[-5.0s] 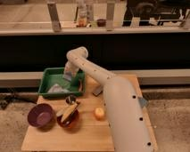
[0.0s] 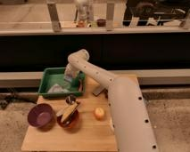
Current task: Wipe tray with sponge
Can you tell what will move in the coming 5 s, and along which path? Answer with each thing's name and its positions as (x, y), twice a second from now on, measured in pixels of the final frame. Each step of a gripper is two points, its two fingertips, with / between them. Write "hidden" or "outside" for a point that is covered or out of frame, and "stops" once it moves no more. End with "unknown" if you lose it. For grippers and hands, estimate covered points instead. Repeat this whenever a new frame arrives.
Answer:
blue sponge: (68, 79) (68, 79) (68, 79) (68, 80) (68, 81) (68, 84) (72, 85) (72, 85) (68, 85) (64, 85) (63, 87)
robot's right gripper: (71, 74)/(69, 73) (70, 74)/(68, 73) (70, 74)/(68, 73) (71, 73)/(69, 73) (71, 76)/(69, 76) (70, 79)/(68, 79) (73, 82)/(71, 81) (76, 78)/(74, 78) (70, 76)/(68, 76) (65, 78)/(63, 78) (64, 82)/(62, 82)

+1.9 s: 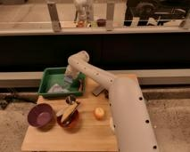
blue sponge: (68, 80) (68, 83) (70, 85) (73, 85) (69, 85) (65, 85) (63, 86) (66, 86) (71, 85) (72, 82) (66, 81)
robot's right gripper: (71, 75)/(69, 75) (70, 79)/(68, 78) (71, 82)/(69, 81) (76, 79)/(75, 78) (72, 76)/(70, 76) (65, 78)/(63, 78) (64, 81)/(62, 81) (69, 82)/(68, 81) (73, 80)/(72, 80) (74, 77)/(72, 77) (67, 76)/(65, 76)

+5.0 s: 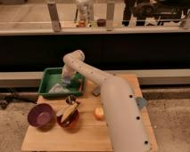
blue sponge: (66, 81) (64, 85) (69, 86) (74, 86) (73, 82) stops
robot's right gripper: (67, 76)/(65, 76) (65, 80)/(63, 80) (70, 84)/(68, 84) (76, 81)/(74, 81) (74, 77)/(72, 77) stops

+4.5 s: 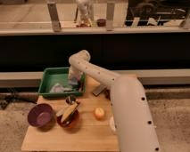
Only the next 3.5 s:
blue sponge: (73, 81) (72, 82) (71, 82) (70, 83) (69, 84) (73, 84) (70, 81) (68, 78)
robot's right gripper: (74, 77)/(73, 77) (74, 77)/(73, 77) (67, 80)/(65, 80) (67, 79)/(66, 79) (70, 79)/(69, 79) (74, 79)/(73, 79) (73, 75)/(72, 75) (66, 76)/(65, 76)

